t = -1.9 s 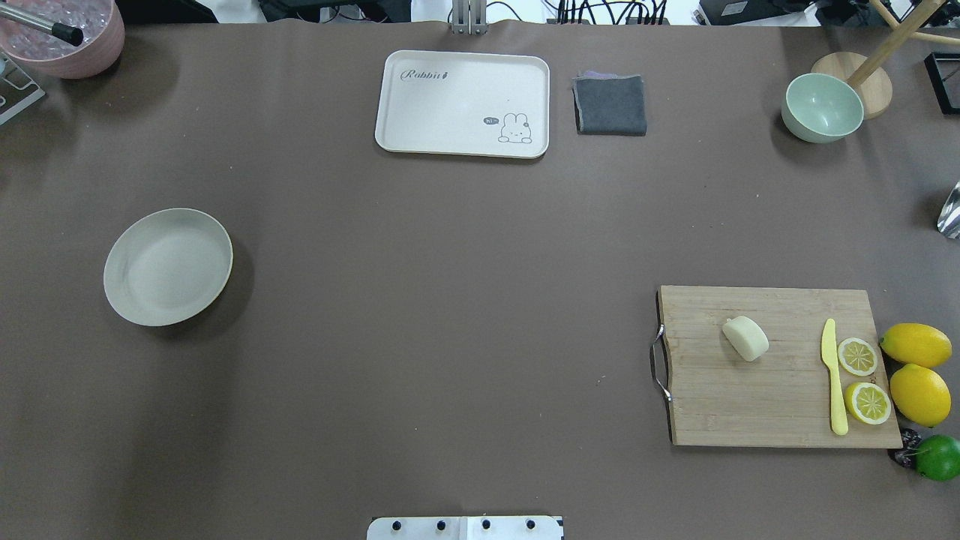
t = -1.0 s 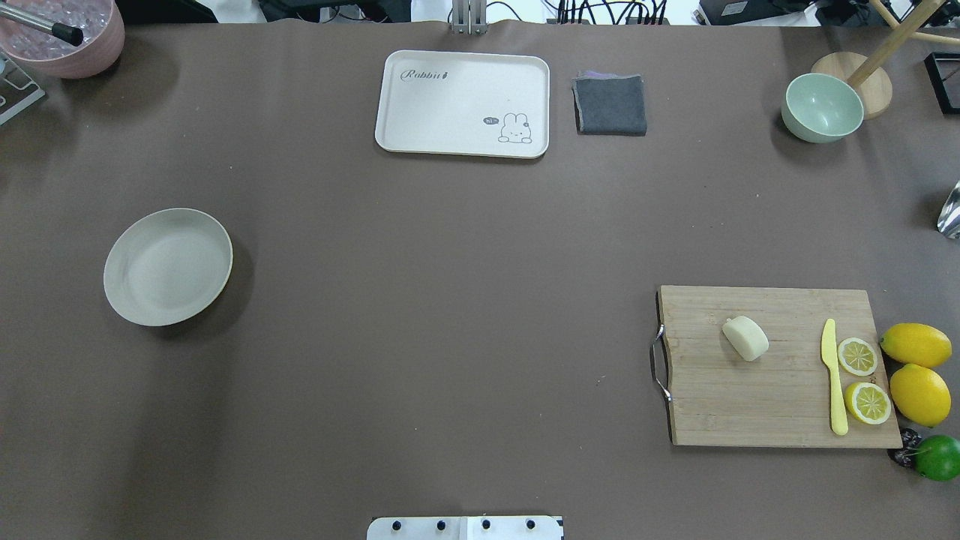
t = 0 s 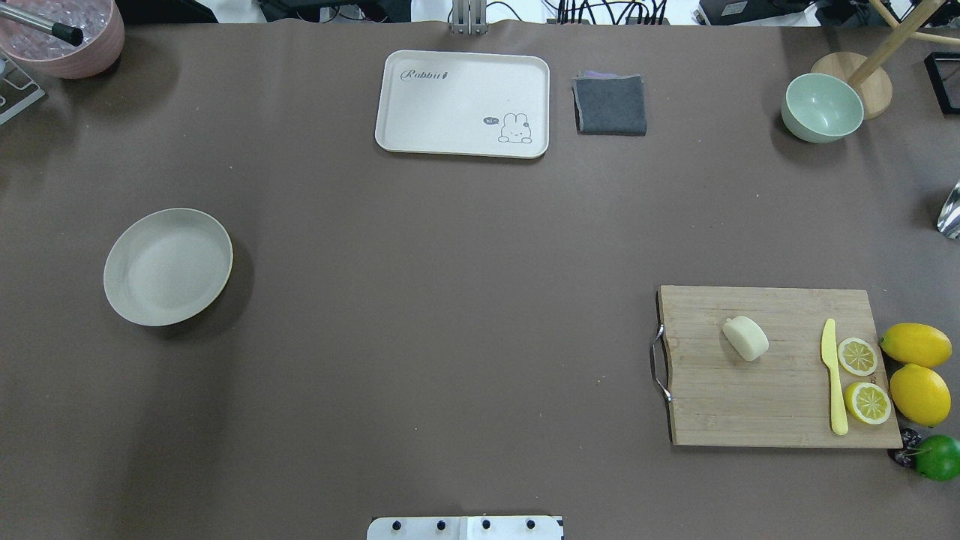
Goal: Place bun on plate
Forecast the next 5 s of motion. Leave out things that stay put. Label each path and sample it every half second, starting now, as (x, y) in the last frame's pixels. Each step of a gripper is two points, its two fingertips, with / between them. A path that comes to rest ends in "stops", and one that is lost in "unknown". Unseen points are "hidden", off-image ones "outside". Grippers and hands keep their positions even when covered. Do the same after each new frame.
round cream plate: (168, 267) (168, 267) (168, 267) (168, 267) (168, 267) (168, 267) (168, 267) (168, 267) (168, 267) (181, 255) (213, 242)
robot's left gripper: outside outside outside outside outside (10, 232)/(66, 233) (65, 244)/(113, 245) (84, 253)/(128, 253) (94, 256)/(134, 257) (120, 254)/(128, 254) (143, 244)/(146, 244)

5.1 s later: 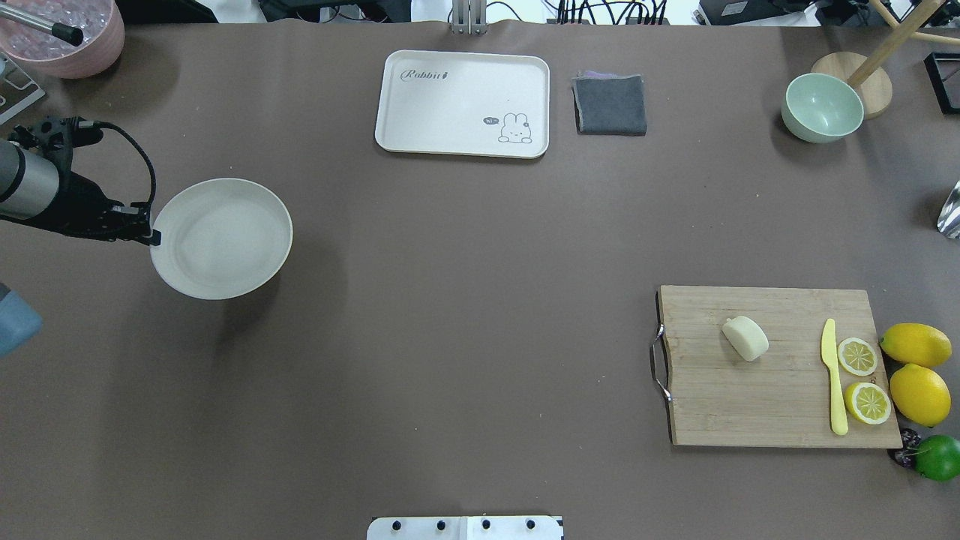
round cream plate: (221, 239) (344, 256) (438, 274) (461, 286) (467, 289) (471, 293) (468, 301) stops
white steamed bun: (746, 337) (746, 337) (746, 337) (746, 337) (746, 337) (746, 337) (746, 337) (748, 336) (743, 333) (664, 325) (556, 316)
robot's left gripper: (155, 241)/(158, 240) (281, 262)/(284, 261) (374, 287)/(376, 287) (395, 298)/(398, 297) (402, 303)/(405, 302) (405, 305)/(408, 305) (398, 310)/(416, 305) (385, 312)/(422, 300) (382, 308)/(420, 297) (346, 290)/(385, 280) (239, 261)/(281, 256)
robot's right gripper: outside (927, 234)/outside (795, 286)/(844, 270) (732, 343)/(780, 320) (729, 350)/(776, 326) (730, 350)/(775, 327) (731, 350)/(774, 328) (734, 349)/(770, 331) (742, 343)/(753, 338) (671, 317)/(677, 315) (505, 308)/(512, 307)

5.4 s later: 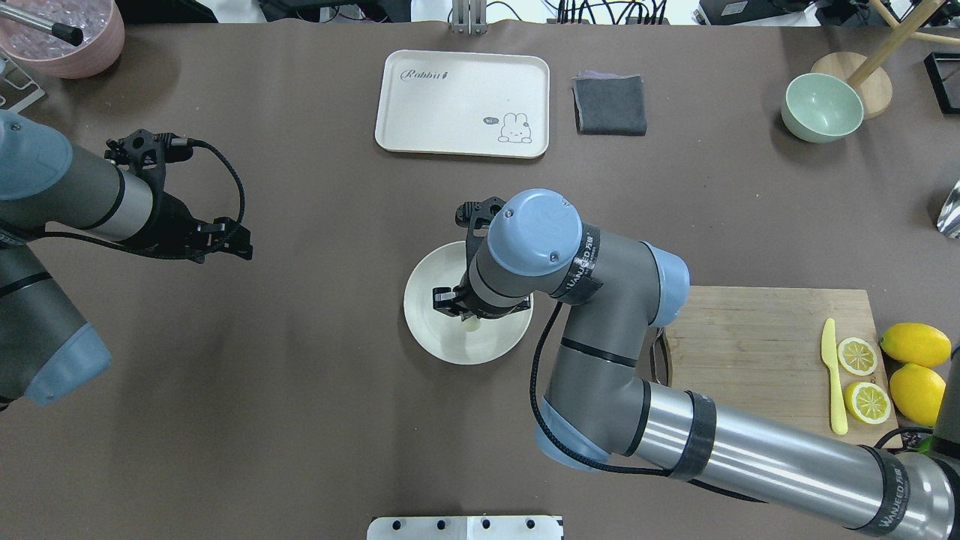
robot's left gripper: (204, 256)/(248, 253) (204, 256)/(249, 253) (208, 256)/(254, 254) (211, 251)/(257, 248) (161, 217)/(209, 220) (5, 209)/(57, 223) outside outside outside outside outside
robot's right gripper: (466, 315)/(474, 315) (470, 311)/(481, 311) (466, 309)/(487, 310) (457, 293)/(511, 296) (574, 228)/(627, 230) (801, 191)/(851, 180) outside outside outside stops

